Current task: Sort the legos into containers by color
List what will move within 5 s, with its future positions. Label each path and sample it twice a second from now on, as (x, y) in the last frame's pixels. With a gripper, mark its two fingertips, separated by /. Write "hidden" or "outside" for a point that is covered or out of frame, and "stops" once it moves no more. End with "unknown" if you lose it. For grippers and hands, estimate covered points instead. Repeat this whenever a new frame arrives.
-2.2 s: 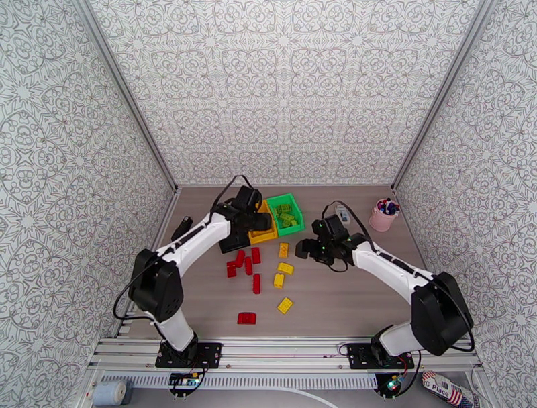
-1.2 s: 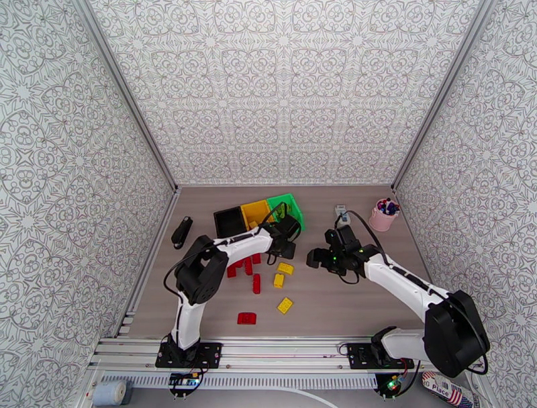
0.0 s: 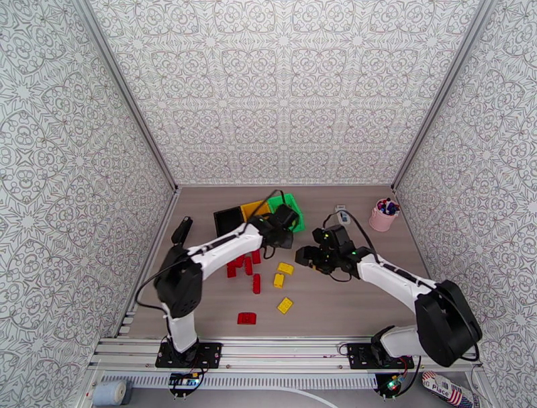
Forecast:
small yellow lego brick: (279, 280) (279, 280) (279, 280) (279, 280) hidden hidden hidden hidden hidden (253, 218) hidden
left gripper: (284, 240)/(276, 240) (256, 217)/(249, 222) (261, 214)/(252, 221) (269, 249)/(259, 255) (282, 275)/(270, 276) (284, 282)/(273, 280) (283, 281)/(274, 280) (275, 269)/(267, 269) (257, 238)/(250, 242) (258, 216)/(251, 222) (264, 233)/(255, 239)
right gripper: (308, 258)/(313, 268) (298, 251)/(303, 261) (303, 254)/(306, 264) (307, 263)/(310, 273) (314, 272)/(316, 283) (315, 275)/(318, 285) (315, 275)/(318, 285) (306, 264)/(310, 275) (293, 254)/(298, 264) (301, 254)/(306, 264) (308, 259)/(311, 269)

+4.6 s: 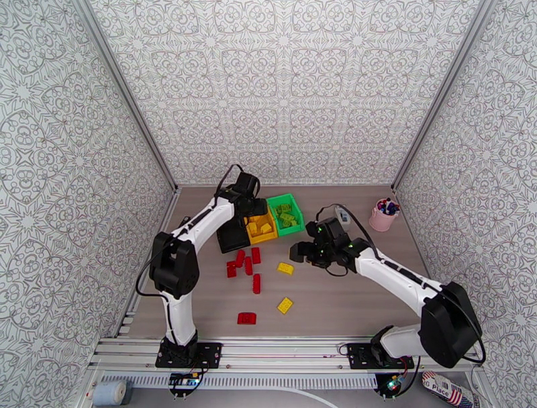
yellow lego brick: (285, 306) (285, 306) hidden hidden hidden hidden hidden (260, 222) stops
left gripper: (258, 212)/(251, 218) (265, 239)/(256, 245) (271, 260)/(261, 264) (277, 277)/(268, 278) (283, 294)/(274, 292) (273, 271)/(265, 271) (260, 230)/(253, 235) (260, 223)/(252, 230) (259, 242)/(251, 250) (249, 258)/(244, 267) (241, 264)/(239, 274)
right gripper: (302, 254)/(307, 264) (309, 261)/(312, 271) (314, 268)/(317, 278) (317, 274)/(320, 285) (320, 281)/(323, 292) (306, 271)/(311, 282) (294, 255)/(300, 265) (304, 255)/(308, 265) (307, 262)/(311, 271) (296, 267)/(301, 277) (286, 269)/(293, 278)

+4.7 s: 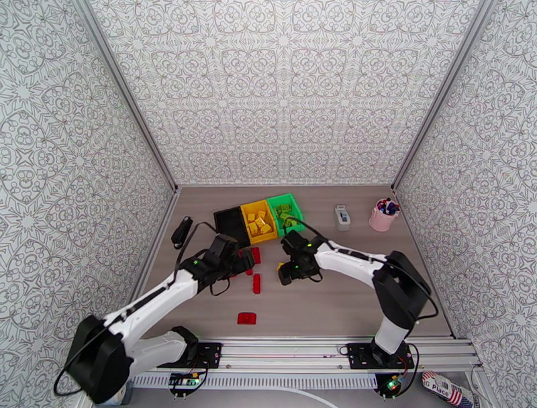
yellow lego brick: (285, 269) (285, 269) (285, 269) (285, 269) (282, 261) (279, 252) (270, 240) (261, 228) (256, 233) stops
left gripper: (243, 263)/(240, 273) (240, 264)/(238, 275) (237, 266)/(237, 276) (234, 268)/(235, 278) (237, 259)/(238, 269) (238, 249)/(238, 259) (236, 252)/(237, 262) (237, 258)/(237, 269) (248, 273)/(242, 281) (263, 281)/(250, 283) (253, 274)/(244, 277)
right gripper: (287, 269)/(294, 280) (286, 268)/(292, 276) (284, 267)/(291, 273) (283, 265)/(289, 270) (281, 257)/(286, 263) (279, 248)/(283, 255) (273, 233)/(277, 241) (265, 217)/(270, 228) (291, 240)/(295, 249) (305, 260)/(309, 270) (296, 261)/(300, 271)

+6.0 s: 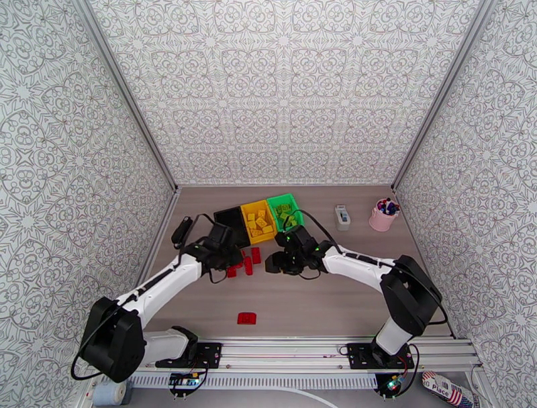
red lego brick: (236, 264) (229, 233) (232, 226) stops
wide red lego brick: (247, 318) (247, 318) (247, 318) (247, 318) (247, 318) hidden (259, 308) (259, 308) (259, 308) (259, 302) (251, 282)
left gripper: (234, 259)/(232, 265) (226, 228)/(228, 237) (231, 229)/(231, 239) (242, 265)/(238, 276) (249, 307)/(245, 319) (257, 312)/(250, 324) (262, 295)/(255, 306) (266, 299)/(254, 304) (264, 305)/(254, 305) (263, 300)/(254, 300) (254, 279)/(246, 281)
right gripper: (278, 264)/(281, 274) (278, 260)/(282, 270) (281, 259)/(284, 269) (285, 263)/(287, 273) (291, 270)/(294, 280) (294, 270)/(297, 280) (296, 269)/(299, 279) (301, 269)/(304, 279) (304, 269)/(307, 279) (303, 269)/(305, 279) (288, 263)/(290, 273)

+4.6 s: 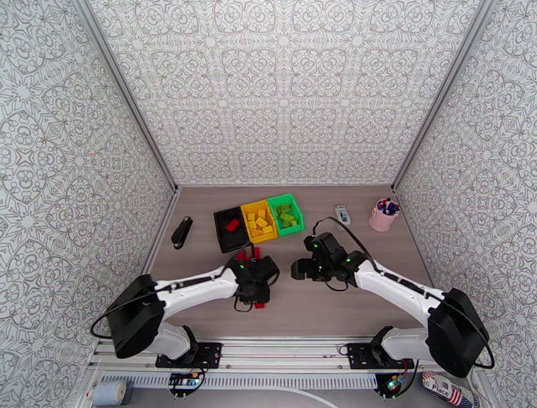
wide red lego brick: (259, 301) (249, 278) (240, 255) (236, 236) stops
left gripper: (263, 298)/(254, 298) (251, 274)/(244, 277) (239, 250)/(233, 255) (233, 228)/(227, 236) (232, 222)/(227, 232) (233, 238)/(228, 247) (236, 265)/(228, 272) (237, 269)/(227, 274) (236, 269)/(227, 272) (235, 269)/(227, 271) (228, 264)/(223, 269)
right gripper: (302, 269)/(305, 279) (284, 261)/(287, 271) (266, 254)/(269, 264) (270, 246)/(273, 257) (279, 247)/(282, 257) (283, 253)/(285, 263) (287, 261)/(289, 271) (288, 266)/(290, 275) (288, 266)/(290, 275) (287, 265)/(290, 275) (281, 261)/(284, 271)

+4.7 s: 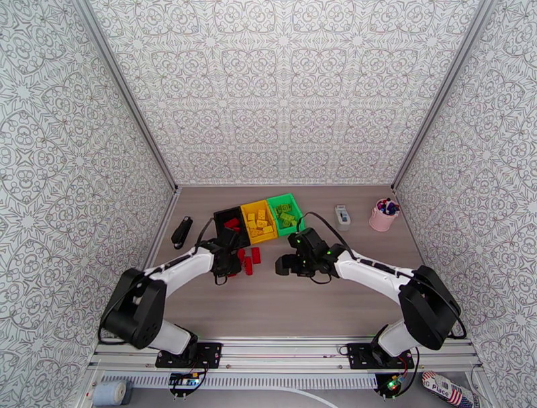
red lego brick: (232, 269) (222, 264) (227, 237) (236, 238) hidden (237, 238) stops
red lego brick: (248, 266) (248, 266) (248, 266) (248, 266) (248, 266) (248, 266) hidden hidden (250, 266) hidden (226, 265)
left gripper: (235, 269)/(227, 271) (223, 260)/(220, 268) (226, 231)/(225, 239) (230, 229)/(229, 240) (240, 243)/(235, 252) (249, 255)/(240, 262) (253, 265)/(242, 268) (255, 268)/(243, 270) (254, 267)/(244, 268) (249, 271)/(241, 273) (234, 267)/(229, 272)
right gripper: (287, 264)/(289, 275) (277, 259)/(280, 269) (271, 253)/(275, 263) (281, 255)/(284, 265) (290, 251)/(292, 261) (299, 253)/(302, 263) (301, 258)/(303, 268) (301, 259)/(303, 269) (300, 259)/(303, 269) (295, 260)/(298, 270) (273, 260)/(276, 270)

